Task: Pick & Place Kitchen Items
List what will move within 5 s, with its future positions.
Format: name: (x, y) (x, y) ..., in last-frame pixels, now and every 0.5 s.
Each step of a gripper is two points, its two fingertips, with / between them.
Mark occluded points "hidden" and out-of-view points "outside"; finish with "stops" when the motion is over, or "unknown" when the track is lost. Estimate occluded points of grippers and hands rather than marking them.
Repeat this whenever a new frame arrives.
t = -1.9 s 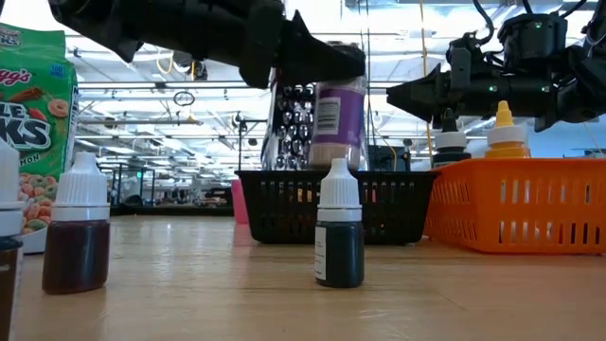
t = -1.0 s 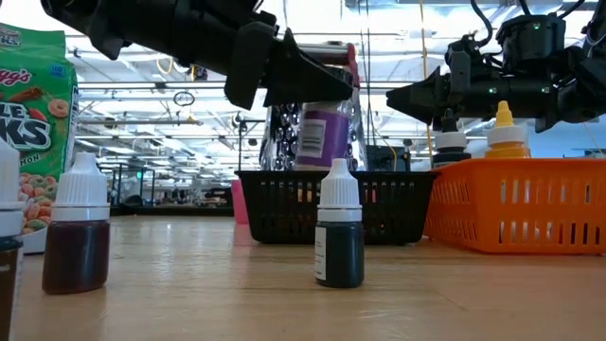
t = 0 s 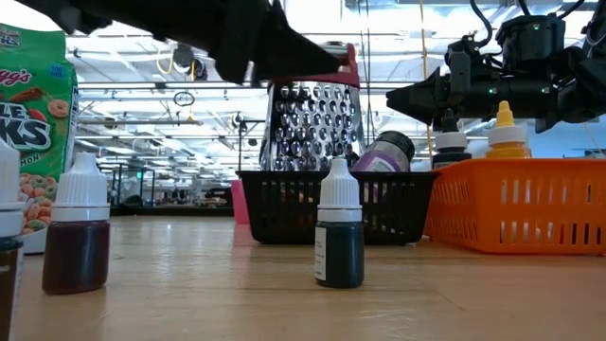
green Apple Jacks cereal pouch: (17, 140) (17, 140) (17, 140) (17, 140) (17, 140) (17, 140) (14, 141) (34, 126) (107, 79) (177, 91) (208, 113)
robot's left gripper: (323, 50)/(339, 63) outside outside (100, 15)/outside (116, 47)/(87, 14) (89, 76)/(56, 40) (80, 75)/(60, 54) (83, 65)/(82, 65) (157, 4)/(157, 4) (210, 44)/(210, 44) (230, 82)/(230, 82)

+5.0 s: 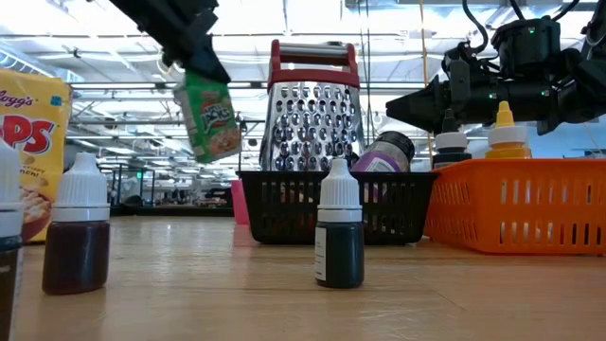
green Apple Jacks cereal pouch: (210, 115) (233, 125) (253, 140) (261, 149) (261, 151) hidden hidden hidden hidden hidden hidden
robot's left gripper: (232, 81)/(232, 81) (246, 86)/(246, 86) (268, 114)/(268, 114) (277, 119)/(277, 119) (274, 122)/(274, 122) (275, 121)/(275, 121) (278, 134)/(282, 133) (265, 120)/(271, 118) (221, 115)/(224, 108) (148, 107)/(149, 90) (82, 84)/(82, 58)
robot's right gripper: (387, 106)/(388, 111) (387, 106)/(388, 111) (388, 110)/(388, 116) (388, 114)/(388, 119) (388, 116)/(388, 121) (388, 117)/(389, 122) (388, 118)/(389, 123) (389, 124)/(389, 129) stops

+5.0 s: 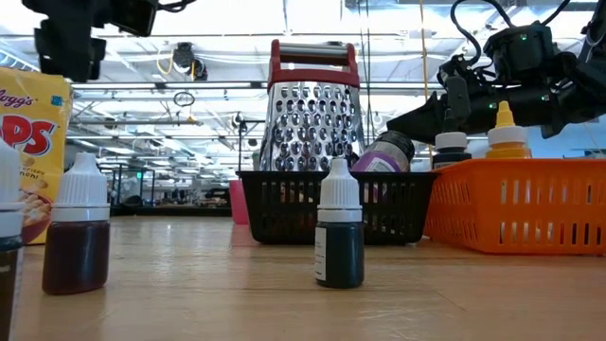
yellow Pops cereal pouch: (15, 156) (15, 156) (15, 156) (15, 156) (9, 148) (52, 149) (146, 131) (197, 123) (248, 115) (272, 114) hidden
robot's left gripper: (82, 84)/(82, 58) (51, 106)/(52, 64) (14, 128)/(6, 85) (1, 128)/outside outside (54, 126)/(54, 121) (139, 111)/(140, 106) (203, 105)/(205, 101) (251, 88)/(252, 85) (277, 112)/(278, 109) (309, 129)/(309, 128)

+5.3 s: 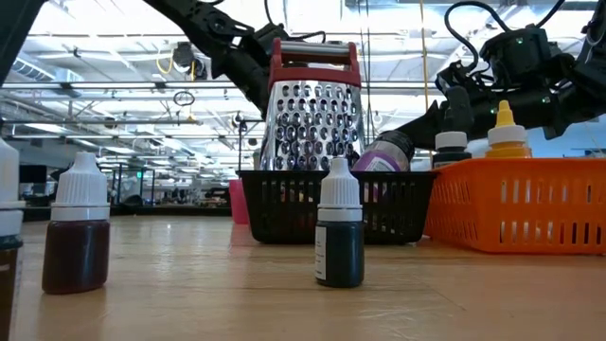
robot's left gripper: (315, 143)/(315, 142) (313, 147)/(315, 146) (319, 143)/(322, 139) (311, 115)/(316, 112) (208, 91)/(209, 80) (137, 112)/(132, 100) (86, 165)/(77, 161) (74, 192)/(63, 191) (79, 204)/(69, 203) (83, 204)/(76, 203) (80, 203)/(78, 203)

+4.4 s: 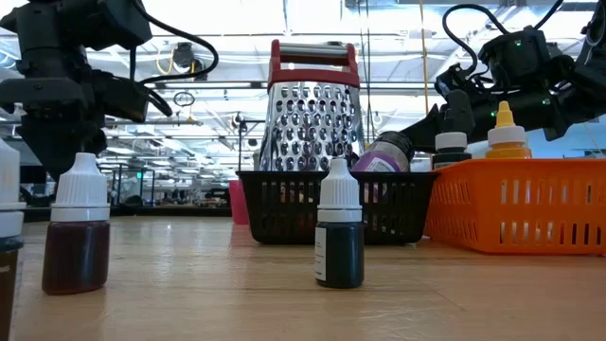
dark dropper bottle with white label: hidden hidden hidden (177, 12) (228, 28) (279, 29) (330, 8) (335, 11) (333, 17) (333, 14) (347, 11)
robot's left gripper: (84, 204)/(75, 202) (81, 203)/(79, 203) (84, 170)/(83, 169) (184, 12)/(183, 8) (238, 16)/(237, 12) (292, 19)/(292, 14) (332, 2)/outside (332, 5)/outside (331, 8)/(330, 3) (331, 7)/outside (309, 10)/outside
robot's right gripper: (391, 139)/(392, 143) (391, 139)/(392, 143) (391, 140)/(392, 143) (389, 120)/(389, 126) (415, 15)/(399, 32) (380, 5)/(367, 25) (378, 7)/(365, 28) (341, 12)/(331, 33) (334, 19)/(331, 25) (334, 17)/(331, 22) (345, 17)/(342, 22)

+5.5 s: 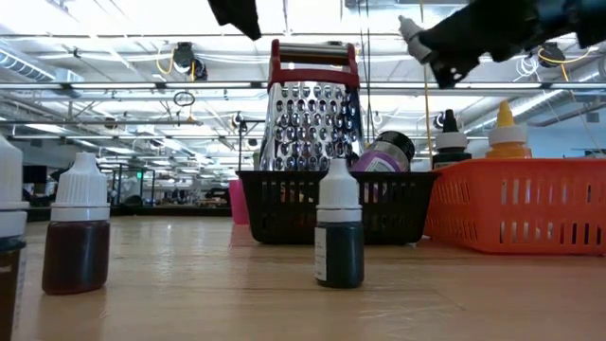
dark dropper bottle with white label: (418, 43) (455, 69) hidden hidden hidden hidden hidden hidden hidden hidden hidden
dark red dropper bottle: (79, 226) (79, 226) (79, 226) (79, 226) (79, 226) (79, 226) (79, 226) (79, 226) (69, 228) (97, 225) (148, 131)
robot's left gripper: (258, 38)/(254, 23) (261, 30)/(257, 18) (262, 29)/(259, 17) (262, 29)/(259, 17) (217, 25)/(202, 4) (145, 65)/(99, 32) (98, 130)/(37, 98) (61, 223)/outside (109, 263)/(38, 259) (111, 258)/(76, 258) (158, 161)/(145, 156)
robot's right gripper: (414, 42)/(411, 46) (465, 85)/(462, 89) (473, 81)/(465, 88) (478, 76)/(460, 92) (476, 65)/(458, 82) (469, 34)/(451, 53) (468, 27)/(450, 47) stops

